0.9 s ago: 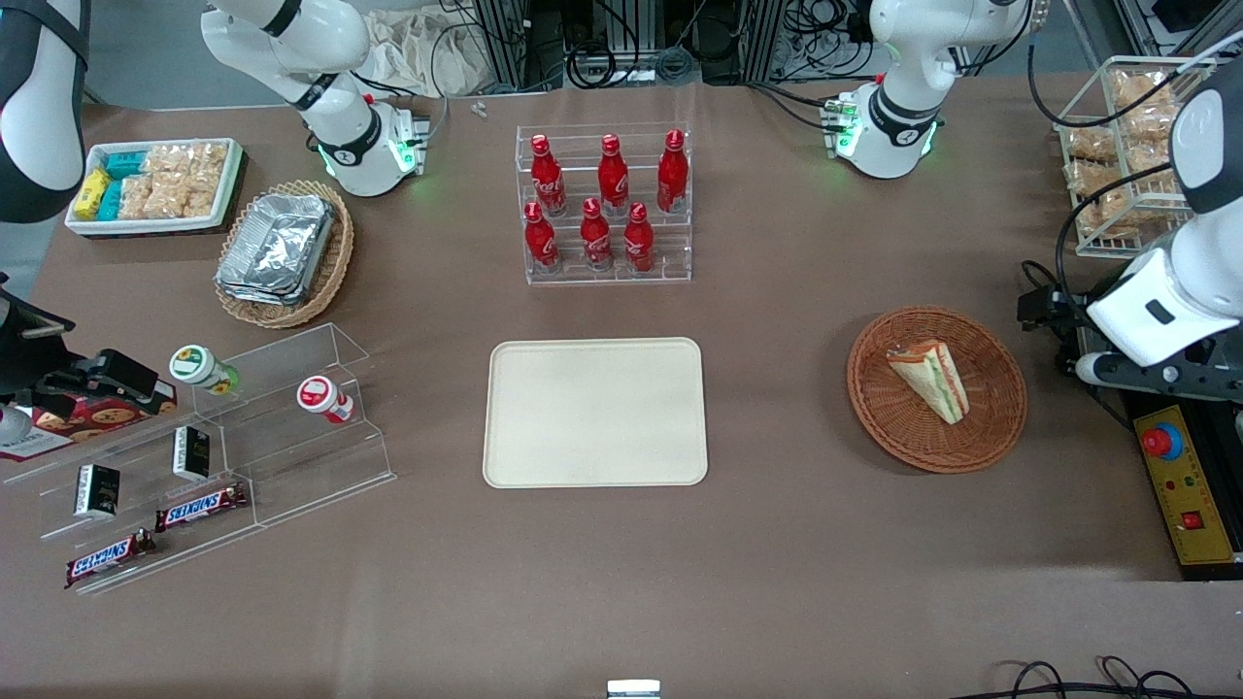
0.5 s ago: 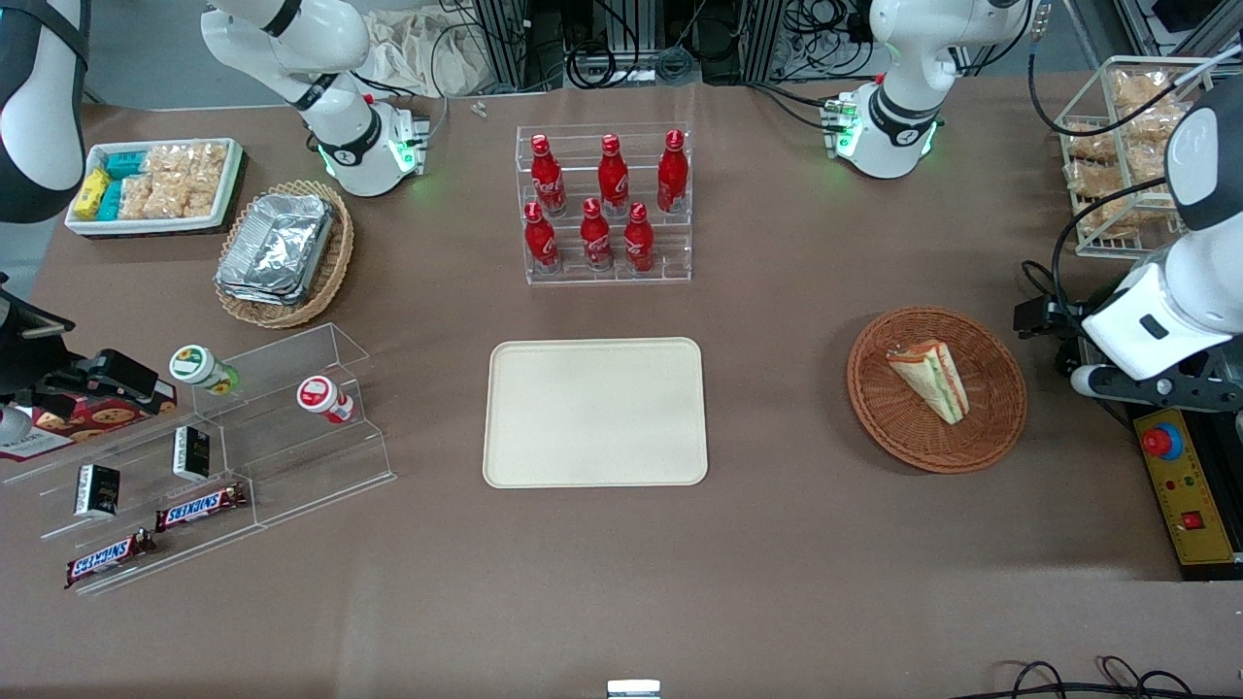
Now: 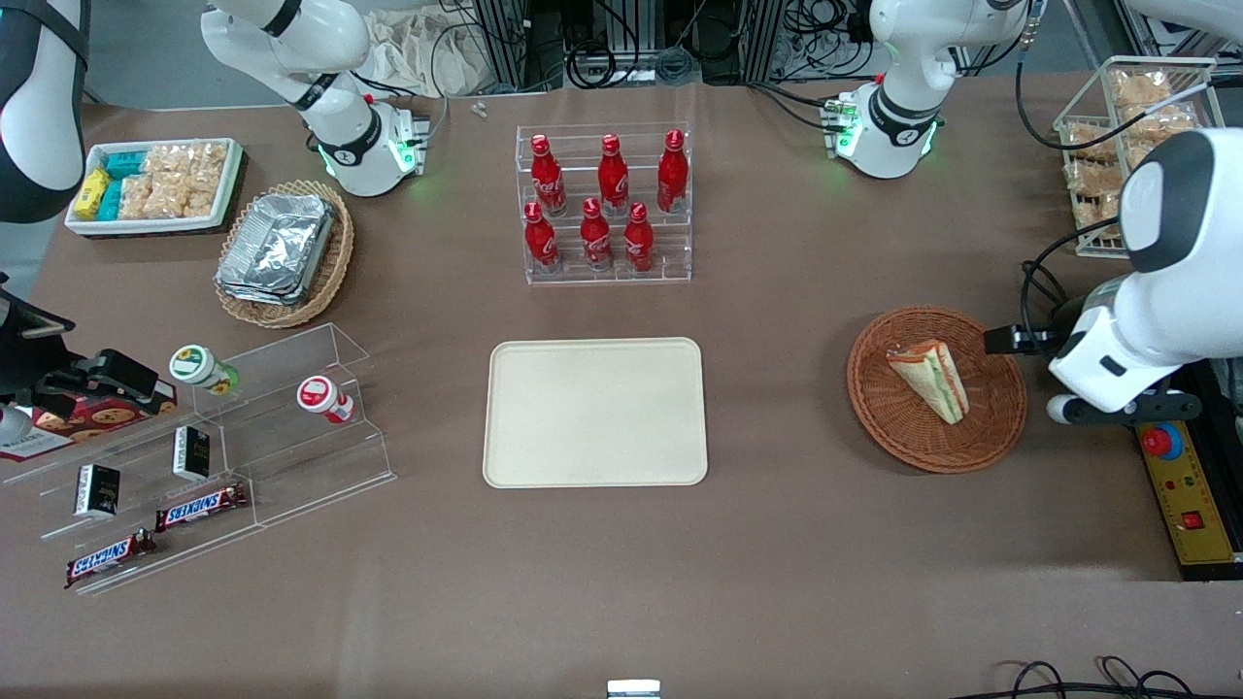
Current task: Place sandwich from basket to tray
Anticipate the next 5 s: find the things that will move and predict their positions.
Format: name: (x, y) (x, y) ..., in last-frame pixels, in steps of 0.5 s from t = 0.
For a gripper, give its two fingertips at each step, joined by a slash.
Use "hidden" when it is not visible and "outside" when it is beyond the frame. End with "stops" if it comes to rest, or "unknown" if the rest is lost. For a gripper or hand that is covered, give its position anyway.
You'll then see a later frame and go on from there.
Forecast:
triangular sandwich: (932, 379) (932, 379) (932, 379) (932, 379) (932, 379) (935, 379) (956, 371) (857, 349) hidden hidden hidden
gripper: (993, 349)/(1065, 344) (952, 370)/(1007, 348) (932, 369)/(975, 339) (922, 377)/(962, 346) (917, 385)/(951, 354) (923, 383)/(935, 370) (962, 365)/(970, 358) (829, 343)/(839, 340) (691, 383)/(700, 382) (669, 407)/(677, 406) (655, 415)/(689, 413)

